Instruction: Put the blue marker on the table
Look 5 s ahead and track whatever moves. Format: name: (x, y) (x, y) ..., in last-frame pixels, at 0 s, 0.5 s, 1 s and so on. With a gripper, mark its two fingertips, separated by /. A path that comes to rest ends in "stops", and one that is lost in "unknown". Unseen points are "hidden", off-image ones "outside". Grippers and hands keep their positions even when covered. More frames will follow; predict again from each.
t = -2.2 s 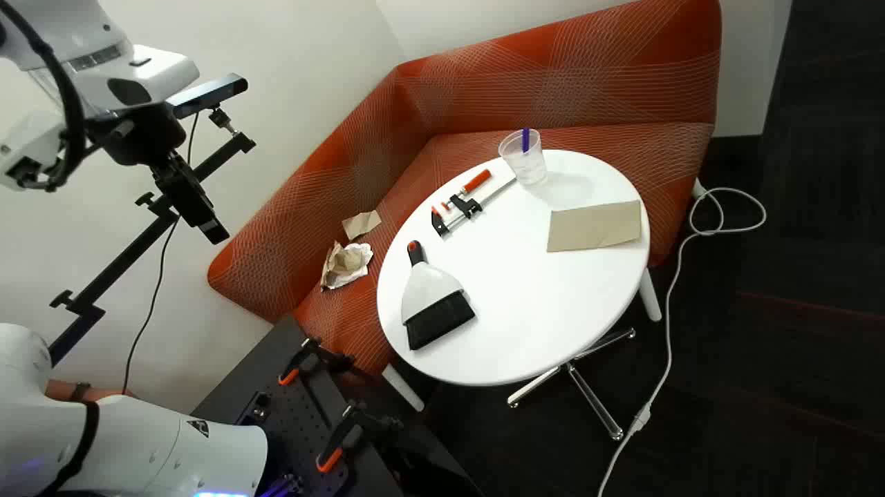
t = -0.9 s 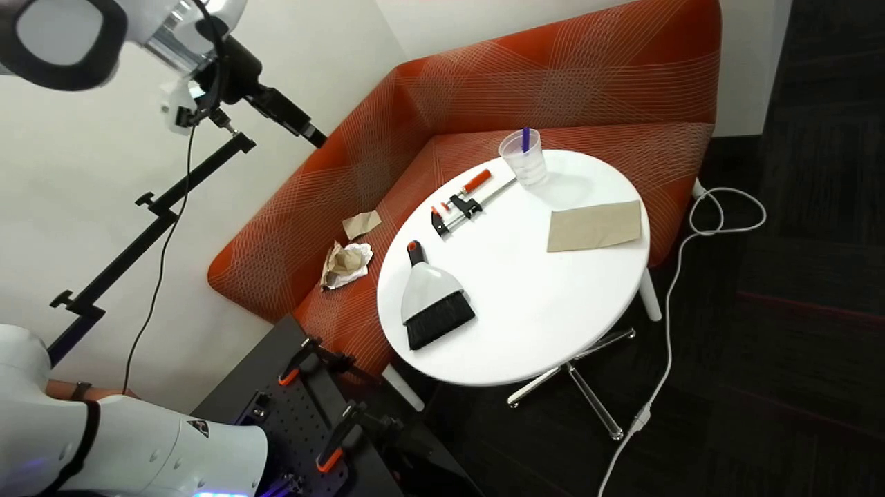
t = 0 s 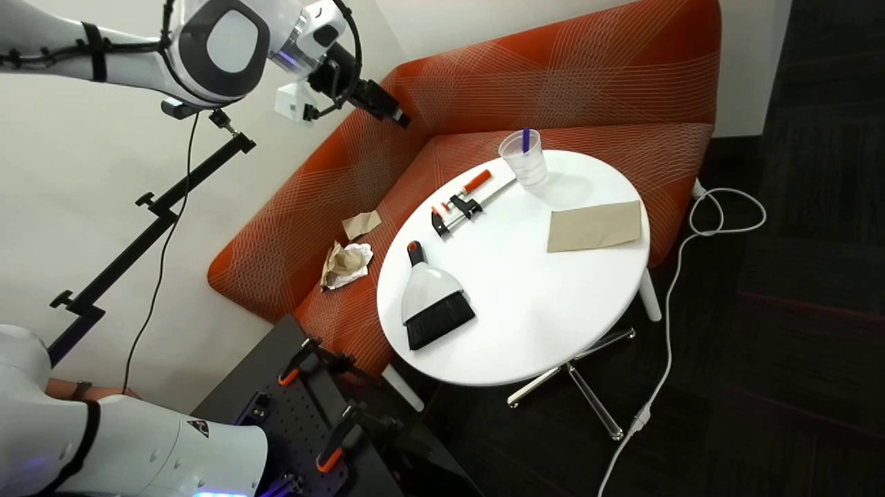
gripper: (408, 122)/(385, 116) (409, 122)/(386, 116) (440, 129)/(416, 125) (471, 133)/(448, 130) (489, 135)/(466, 131) (509, 136)/(484, 132) (510, 136)/(485, 133) (516, 140)/(492, 136) (519, 138)/(501, 135) (524, 141)/(510, 139) (528, 142)/(516, 140)

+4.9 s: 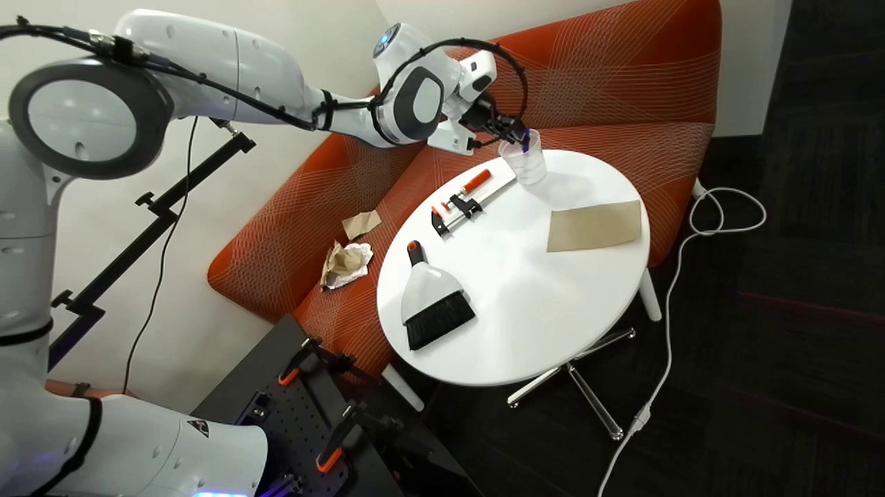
blue marker: (526, 157) (526, 157) (527, 157) (529, 146) (523, 124) (516, 101) (524, 137) (515, 201) (510, 251) (519, 282) (527, 293)
gripper: (528, 141)/(515, 140) (531, 146)/(520, 145) (530, 147)/(526, 147) (534, 137)/(529, 136) (526, 104)/(522, 104) (515, 83)/(510, 82) (529, 127)/(525, 126) (521, 191)/(518, 189) (517, 243)/(514, 241) (522, 271)/(519, 269) (529, 267)/(515, 259)

